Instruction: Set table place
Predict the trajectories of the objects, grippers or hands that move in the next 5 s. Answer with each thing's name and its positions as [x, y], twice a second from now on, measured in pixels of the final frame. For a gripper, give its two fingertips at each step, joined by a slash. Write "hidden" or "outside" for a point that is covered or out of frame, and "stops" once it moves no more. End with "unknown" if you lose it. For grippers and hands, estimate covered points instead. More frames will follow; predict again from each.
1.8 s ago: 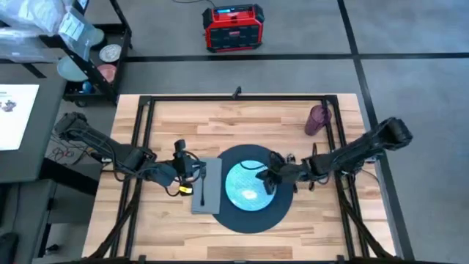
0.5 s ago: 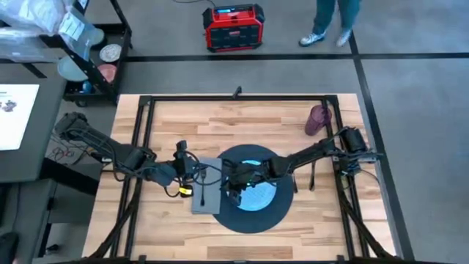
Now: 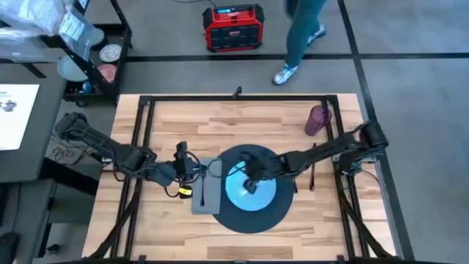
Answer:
right gripper: [243, 176]/[243, 167] [272, 176]/[272, 167] [290, 178]/[289, 168] [295, 183]/[292, 174] [294, 184]/[292, 175] [297, 183]/[295, 174] [301, 183]/[298, 173] [295, 182]/[293, 172] [292, 179]/[290, 169] [294, 174]/[296, 166] [300, 168]/[309, 166]

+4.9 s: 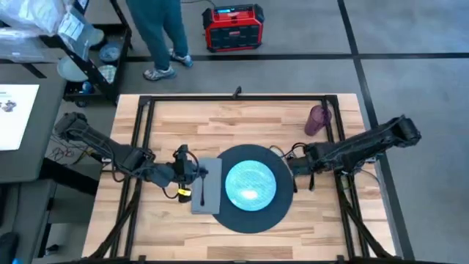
right gripper: [299, 168]/[309, 166] [302, 167]/[313, 165] [305, 167]/[316, 165] stops

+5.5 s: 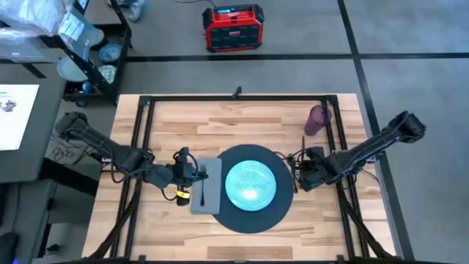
dark table knife: [303, 161] [297, 165] [290, 170] [289, 173] [288, 175] stops
left gripper: [208, 175]/[208, 177] [208, 175]/[208, 178] [208, 175]/[208, 178] [207, 176]/[207, 179] [208, 176]/[208, 179] [213, 181]/[213, 184] [217, 189]/[217, 191] stops
right gripper: [300, 169]/[304, 169] [296, 172]/[300, 171] [294, 176]/[297, 174] [294, 179]/[297, 176] [294, 180]/[296, 178] [293, 181]/[295, 178] stops

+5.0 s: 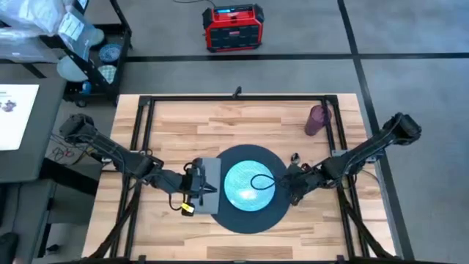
dark table knife: [287, 177] [287, 183] [289, 188] stops
right gripper: [290, 183]/[292, 180] [289, 188]/[292, 186] [292, 194]/[295, 192] [290, 195]/[295, 191] [288, 195]/[294, 190] [287, 195]/[293, 188] [278, 188]/[282, 183] [282, 191]/[285, 186] [283, 188]/[286, 184] [284, 189]/[288, 184] [286, 193]/[291, 188]

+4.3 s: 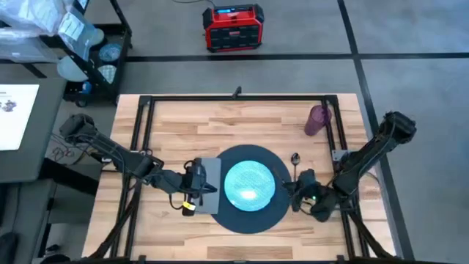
right gripper: [283, 187]/[287, 183] [285, 191]/[290, 187] [287, 196]/[293, 190] [289, 200]/[296, 194] [284, 201]/[292, 196] [281, 196]/[289, 193] [280, 190]/[287, 188] stops

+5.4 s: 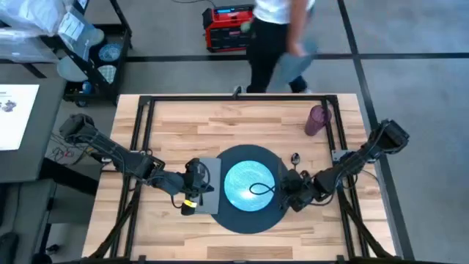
dark metal spoon: [295, 172] [295, 172] [295, 172] [295, 172] [295, 172] [293, 173] [291, 175] [289, 177] [288, 179] stops
right gripper: [279, 191]/[286, 188] [279, 190]/[286, 187] [286, 188]/[292, 183] [289, 183]/[298, 179] [292, 181]/[298, 179] [291, 182]/[296, 180] [290, 183]/[294, 180] [289, 183]/[292, 181] stops

